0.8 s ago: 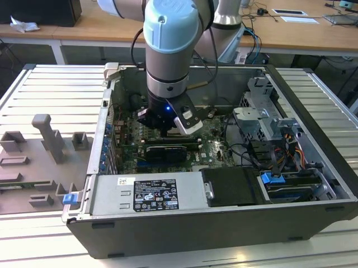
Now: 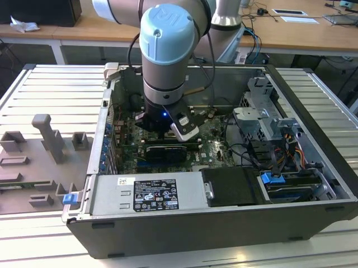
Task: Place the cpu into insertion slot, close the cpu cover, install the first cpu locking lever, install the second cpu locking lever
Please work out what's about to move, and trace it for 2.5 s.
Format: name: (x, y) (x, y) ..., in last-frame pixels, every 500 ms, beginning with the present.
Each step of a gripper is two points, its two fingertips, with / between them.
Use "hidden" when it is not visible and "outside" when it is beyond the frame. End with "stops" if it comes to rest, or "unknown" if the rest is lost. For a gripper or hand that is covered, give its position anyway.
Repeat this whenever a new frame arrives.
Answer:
gripper: (162, 137)/(162, 137) (161, 138)/(161, 138) (160, 137)/(160, 137) (160, 137)/(159, 137) (160, 133)/(159, 133) (160, 129)/(159, 129)

